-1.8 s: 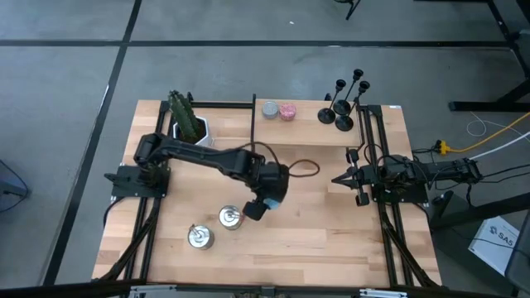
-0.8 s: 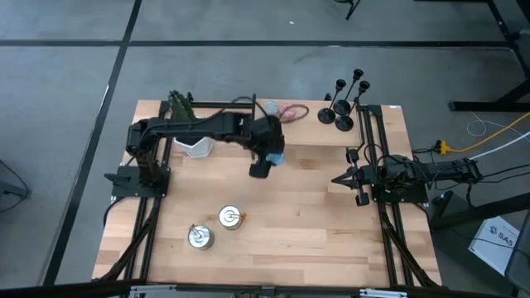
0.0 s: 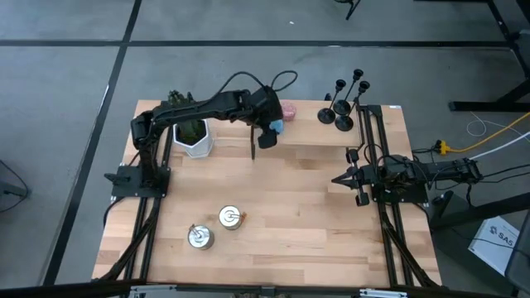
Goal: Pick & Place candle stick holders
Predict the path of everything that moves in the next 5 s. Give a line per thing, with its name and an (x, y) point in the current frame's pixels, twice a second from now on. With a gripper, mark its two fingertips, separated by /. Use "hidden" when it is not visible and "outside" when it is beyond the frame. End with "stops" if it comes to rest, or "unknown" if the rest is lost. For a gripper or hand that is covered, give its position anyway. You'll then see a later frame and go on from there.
robot's left gripper: (275, 118)/(278, 133) (275, 118)/(278, 133) (276, 116)/(279, 131) (276, 113)/(279, 131) (278, 110)/(282, 128) (285, 126)/(285, 139) (282, 138)/(282, 138) (279, 133)/(279, 133) (281, 167)/(281, 167) (258, 208)/(258, 208) (233, 224)/(233, 224)

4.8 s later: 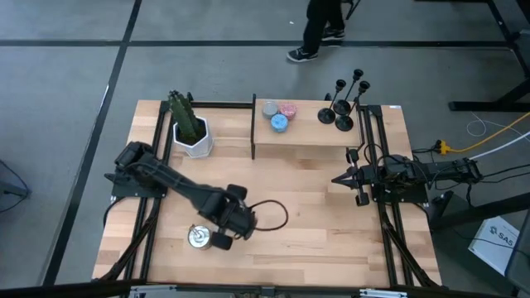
tall can with orange label: hidden (230, 218) (230, 218) (230, 218) (232, 217) (239, 214) (253, 208) (271, 195) (282, 186) (288, 183) (286, 184)
robot's left gripper: (236, 218)/(236, 218) (230, 227)/(230, 228) (232, 225)/(232, 233) (235, 221)/(234, 232) (236, 220)/(236, 230) (238, 220)/(238, 223) (251, 216)/(251, 216) (273, 203)/(273, 203) (280, 194)/(280, 194) (285, 190)/(285, 191) (284, 189)/(284, 189)

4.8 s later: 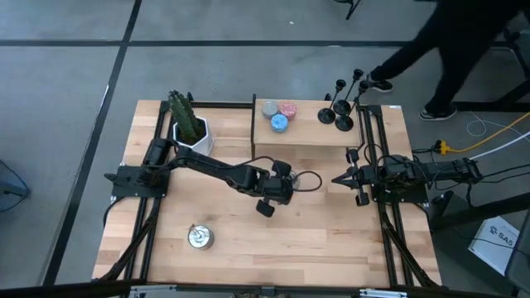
tall can with orange label: (287, 183) (286, 185) (285, 183) (285, 182) (286, 179) (295, 170) (305, 160) (310, 143) (306, 124) (306, 114) (307, 111)
robot's left gripper: (286, 188)/(285, 188) (285, 190)/(285, 191) (286, 190)/(283, 196) (285, 185)/(283, 190) (284, 186)/(284, 187) (292, 186)/(292, 186) (302, 168)/(302, 168) (307, 151)/(307, 151) (302, 126)/(302, 126) (309, 117)/(309, 117) (308, 113)/(308, 113)

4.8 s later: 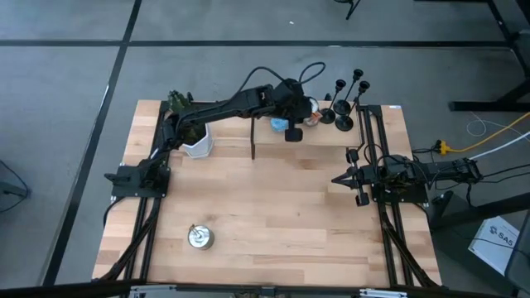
robot's left gripper: (309, 116)/(309, 116) (308, 113)/(308, 113) (308, 112)/(308, 113) (309, 112)/(309, 115) (306, 121)/(306, 123) (302, 116)/(302, 116) (305, 109)/(305, 109) (296, 136)/(296, 136) (267, 193)/(267, 193) (227, 244)/(227, 245) (213, 244)/(213, 252)

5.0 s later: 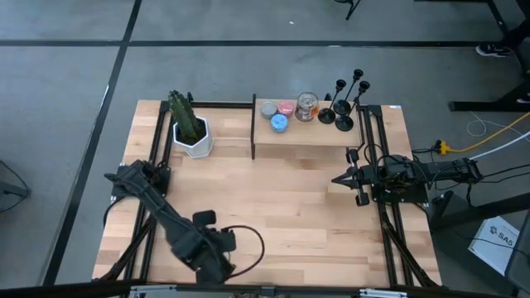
tall can with orange label: hidden hidden hidden hidden hidden (249, 220) (268, 215) (286, 209) (302, 202) (312, 170) (307, 135)
robot's left gripper: (212, 243)/(213, 251) (200, 235)/(201, 246) (201, 239)/(200, 250) (201, 239)/(201, 240) (214, 226)/(214, 226) (237, 213)/(237, 213) (260, 211)/(260, 211) (278, 214)/(278, 214) (290, 205)/(290, 205) (303, 180)/(303, 180) (299, 140)/(299, 140)

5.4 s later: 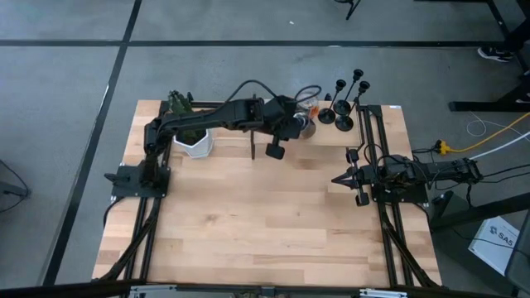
robot's left gripper: (297, 132)/(297, 132) (299, 134)/(299, 134) (305, 126)/(304, 128) (293, 115)/(293, 118) (281, 121)/(281, 121) (295, 125)/(295, 125) (284, 136)/(284, 136) (263, 166)/(263, 166) (229, 174)/(229, 174) (219, 179)/(219, 179) (217, 173)/(217, 173)

